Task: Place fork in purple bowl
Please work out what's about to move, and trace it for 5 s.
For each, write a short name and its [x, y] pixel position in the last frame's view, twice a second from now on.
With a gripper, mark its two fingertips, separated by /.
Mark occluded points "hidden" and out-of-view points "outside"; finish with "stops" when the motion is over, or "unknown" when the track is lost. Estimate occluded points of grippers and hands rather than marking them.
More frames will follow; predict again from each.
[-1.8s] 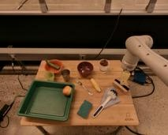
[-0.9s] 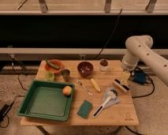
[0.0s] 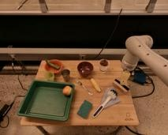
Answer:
robot's right gripper: [121, 85]/[121, 71] [121, 85]/[121, 71] [121, 85]/[121, 71] [114, 85]/[115, 71] [102, 86]/[106, 72] [98, 89]/[103, 76] [94, 89]/[99, 76] [91, 89]/[96, 76] [91, 90]/[95, 76] [83, 91]/[88, 77] [81, 92]/[86, 79]

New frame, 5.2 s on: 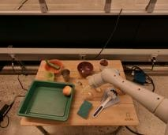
robot's right gripper: [81, 93]/[86, 80] [79, 95]/[84, 82] [78, 95]/[84, 83] [79, 94]/[84, 84] [82, 90]/[83, 88] [83, 89]/[83, 88] [87, 86]/[88, 85] [88, 84]/[89, 82] [82, 89]/[88, 81] [80, 93]/[88, 82] [79, 95]/[86, 83]

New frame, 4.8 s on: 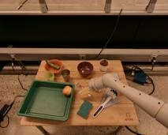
robot's right gripper: [79, 94]/[86, 83] [78, 96]/[85, 84] [77, 96]/[85, 84] [78, 95]/[84, 85] [80, 92]/[82, 88] [81, 91]/[82, 89] [84, 88]/[86, 86] [84, 88]/[87, 84] [80, 93]/[88, 82] [79, 95]/[87, 83] [78, 96]/[86, 83]

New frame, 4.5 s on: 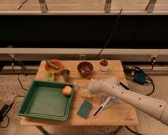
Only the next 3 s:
silver fork: [83, 91] [83, 91] [83, 91] [83, 91] [82, 91] [84, 90] [86, 87]
robot's right gripper: [79, 95]/[87, 83] [78, 96]/[86, 83] [78, 96]/[86, 84] [80, 93]/[83, 88] [80, 92]/[82, 89] [81, 91]/[83, 87] [82, 87]/[85, 84]

